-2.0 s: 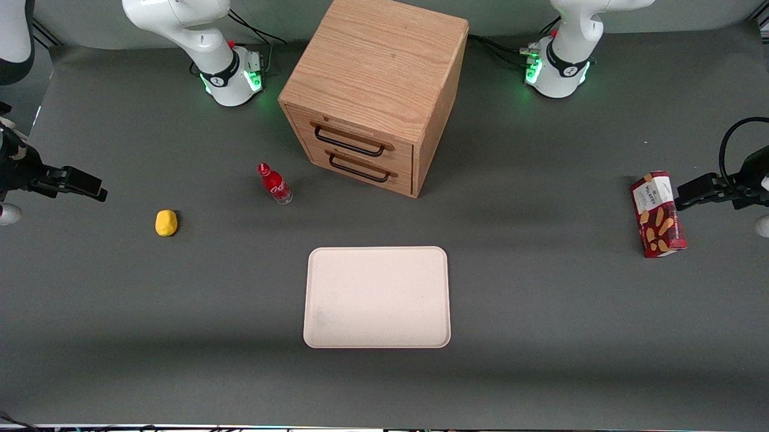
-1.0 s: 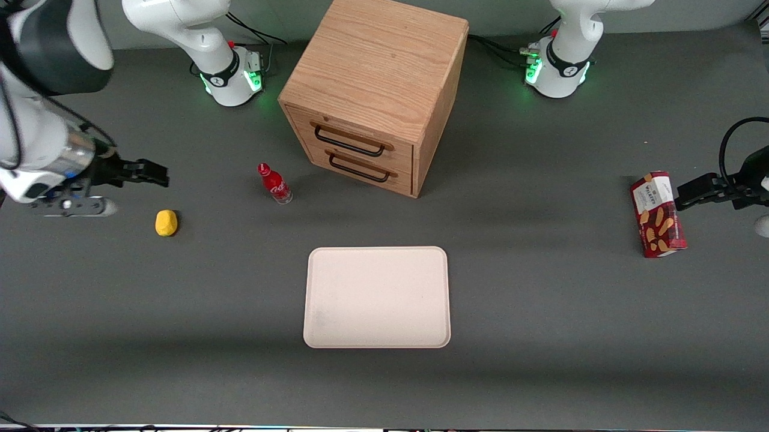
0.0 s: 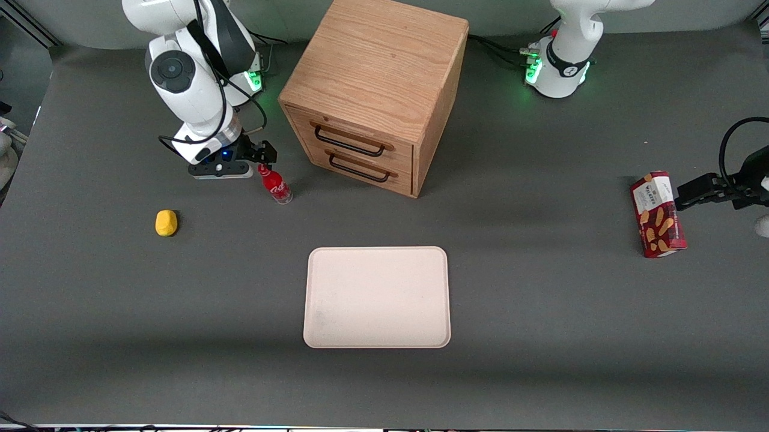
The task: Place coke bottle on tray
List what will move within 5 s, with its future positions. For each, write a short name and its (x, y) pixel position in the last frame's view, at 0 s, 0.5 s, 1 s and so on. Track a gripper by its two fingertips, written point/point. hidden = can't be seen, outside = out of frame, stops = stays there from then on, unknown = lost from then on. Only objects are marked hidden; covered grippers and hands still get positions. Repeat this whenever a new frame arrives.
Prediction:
red coke bottle: (275, 184) (275, 184) (275, 184) (275, 184) (275, 184) (275, 184) (275, 185) (275, 189) (266, 195) (271, 234) (277, 274)
gripper: (235, 168)/(269, 167) (241, 173)/(275, 172) (245, 173)/(278, 172) (246, 174)/(279, 172) (251, 174)/(279, 173) (256, 174)/(278, 173) (263, 175)/(274, 175) (262, 178)/(274, 178) (248, 183)/(261, 182) (221, 209)/(237, 209) (235, 261)/(251, 259)

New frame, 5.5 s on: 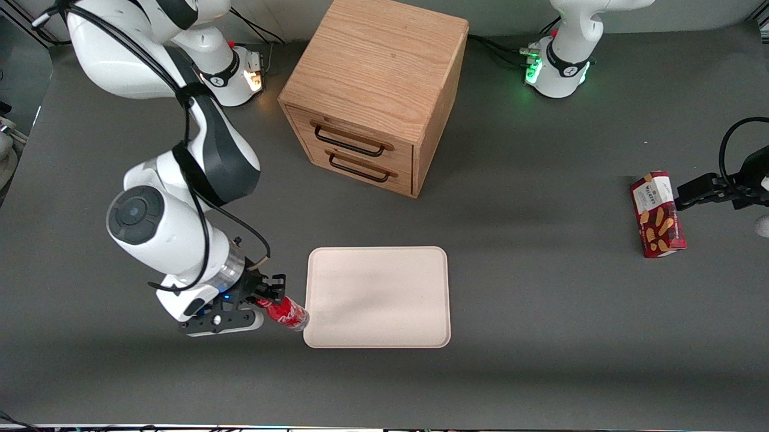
red coke bottle: (282, 311) (298, 314) (313, 318) (318, 317) stops
gripper: (265, 304)/(280, 302) (293, 316)/(306, 314) (298, 313)/(311, 311) (303, 311)/(316, 309) (303, 312)/(316, 310) (303, 313)/(316, 311) (301, 313)/(318, 310) (290, 314)/(326, 308) (267, 305)/(306, 299) (184, 257)/(225, 259) (116, 183)/(155, 189)

